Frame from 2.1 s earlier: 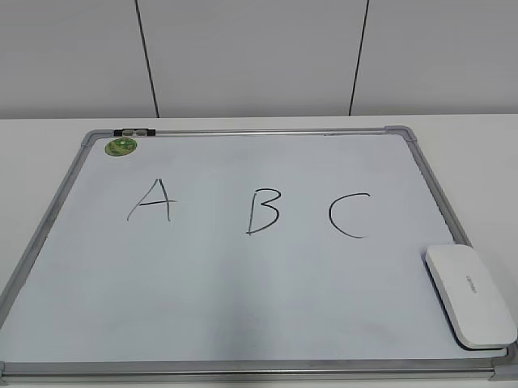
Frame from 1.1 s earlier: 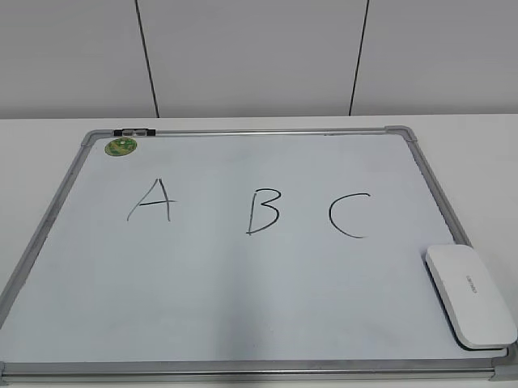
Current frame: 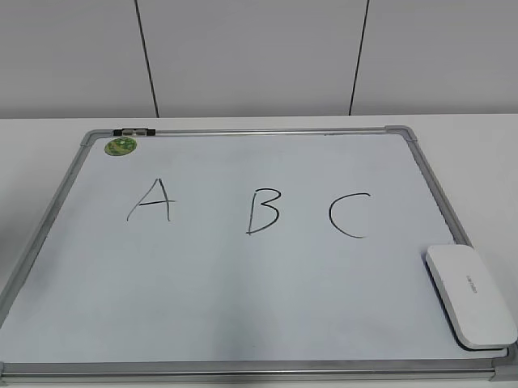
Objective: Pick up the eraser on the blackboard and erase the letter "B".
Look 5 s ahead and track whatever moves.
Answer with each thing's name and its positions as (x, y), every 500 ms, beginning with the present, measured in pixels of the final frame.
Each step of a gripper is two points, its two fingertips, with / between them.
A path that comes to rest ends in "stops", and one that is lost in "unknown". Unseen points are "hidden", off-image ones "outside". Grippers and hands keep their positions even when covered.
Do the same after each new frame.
robot's left gripper: outside/(17, 199) (25, 181)/(68, 185) (49, 193)/(82, 194) (56, 204)/(78, 202) (67, 215)/(85, 213) (76, 215)/(83, 214) (77, 216)/(83, 215) (77, 215)/(84, 214) (76, 217)/(84, 215) (75, 217)/(85, 215) (70, 218)/(83, 215)

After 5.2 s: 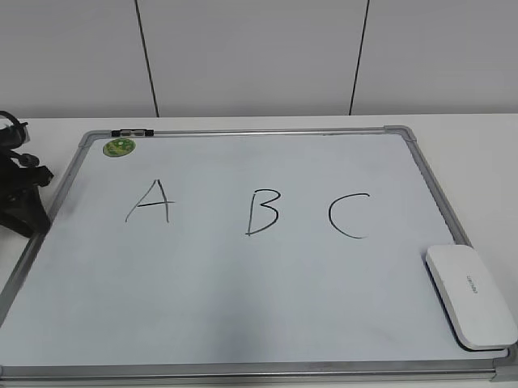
white board eraser: (470, 297) (470, 297) (470, 297) (470, 297) (470, 297) (470, 297) (470, 297) (470, 297) (470, 278) (416, 231) (337, 204)
robot's right gripper: outside outside outside outside outside (471, 295)/outside (447, 307)/(501, 300) (445, 302)/(489, 297) (444, 294)/(487, 290) (406, 237)/(447, 227) (305, 203)/(339, 190)

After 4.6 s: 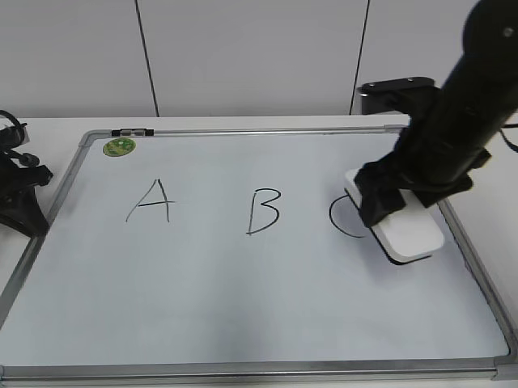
white board eraser: (393, 215) (317, 199) (291, 190) (286, 195) (265, 205) (236, 220) (257, 209) (269, 202) (281, 196) (237, 215) (238, 199)
robot's right gripper: (369, 221)/(408, 209) (294, 202)/(326, 189) (266, 190)/(296, 178) (271, 199)/(299, 186) (238, 216)/(265, 196) (213, 231)/(240, 208) (245, 213)/(272, 196) (276, 198)/(304, 184) (270, 199)/(298, 186) (213, 228)/(241, 209) (218, 204)/(246, 185)

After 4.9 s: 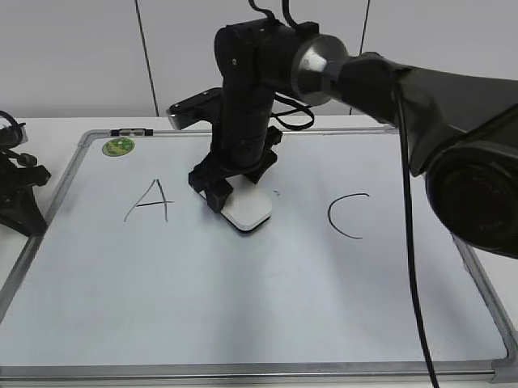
white board eraser: (235, 200) (254, 192) (258, 192) (299, 175) (304, 173) (376, 164) (447, 154) (444, 183) (430, 208) stops
robot's left gripper: (69, 218)/(71, 218) (69, 218)/(71, 218) (69, 218)/(71, 218) (69, 218)/(71, 218) (69, 218)/(71, 218) (69, 218)/(70, 218) (69, 218)/(70, 218) (69, 218)/(71, 218) (69, 218)/(71, 218) (69, 218)/(71, 218) (60, 212)/(73, 209)
robot's right gripper: (213, 207)/(241, 188) (233, 198)/(259, 181) (244, 199)/(270, 183) (289, 180)/(316, 167) (282, 176)/(309, 163) (307, 98)/(339, 83) (416, 148)/(455, 139) (422, 182)/(460, 180) (410, 209)/(446, 207) (401, 206)/(443, 205) (421, 170)/(466, 167)

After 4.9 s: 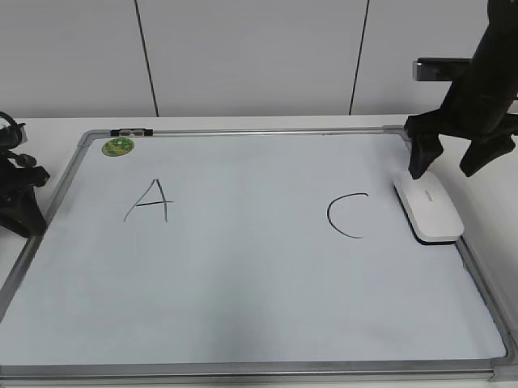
robot's left gripper: (64, 217)/(72, 215) (22, 147)/(49, 142) outside outside outside outside outside outside outside outside outside
robot's right gripper: (416, 177)/(460, 174) (443, 128)/(489, 125) (501, 94)/outside outside outside outside outside outside outside outside outside

